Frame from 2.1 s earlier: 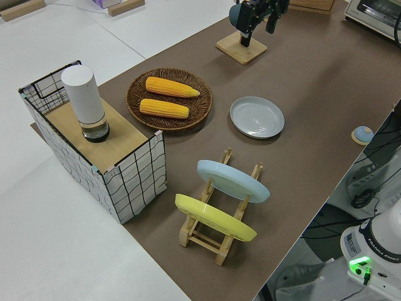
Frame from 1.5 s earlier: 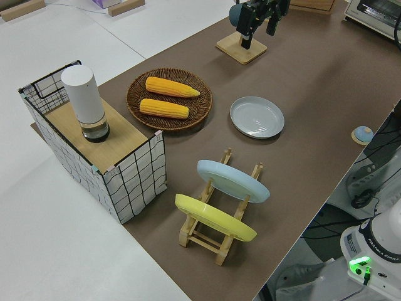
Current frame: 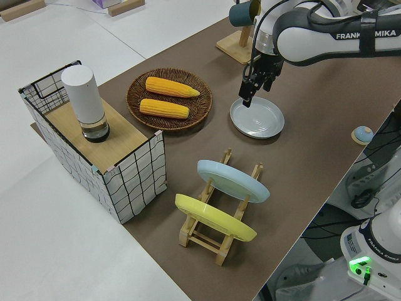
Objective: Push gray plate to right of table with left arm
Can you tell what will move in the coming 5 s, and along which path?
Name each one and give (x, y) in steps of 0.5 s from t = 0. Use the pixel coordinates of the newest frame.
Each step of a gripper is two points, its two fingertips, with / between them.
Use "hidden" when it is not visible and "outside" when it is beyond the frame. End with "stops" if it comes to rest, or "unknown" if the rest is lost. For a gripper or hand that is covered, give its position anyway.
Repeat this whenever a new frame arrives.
gray plate: (257, 117) (257, 117) (257, 117) (257, 117) (257, 117) (259, 116) (262, 115) (269, 109) (282, 99) (295, 90) (307, 82)
black robot gripper: (246, 106)/(266, 90) (245, 120)/(264, 104) (243, 134)/(261, 117) (244, 136)/(258, 123) (245, 136)/(254, 127) (247, 135)/(253, 129) (250, 132)/(254, 128) (258, 126)/(261, 123) (270, 116)/(273, 112) (285, 106)/(288, 103) (299, 97)/(302, 94)

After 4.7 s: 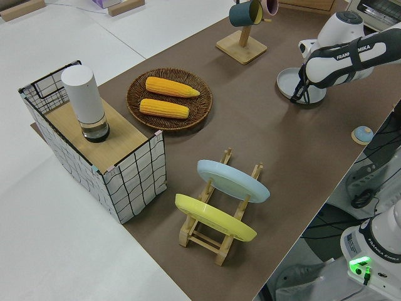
gray plate: (301, 86) (312, 78) (323, 71) (332, 65) (341, 61) stops
black robot gripper: (293, 102)/(295, 98) (305, 93)/(307, 90) (317, 86)/(320, 83) (328, 80)/(331, 77) (338, 76)/(341, 73) (339, 79)/(345, 71) (339, 82)/(349, 69) (335, 76)/(346, 61) (322, 69)/(334, 54) (304, 65)/(317, 50) (286, 62)/(300, 47)

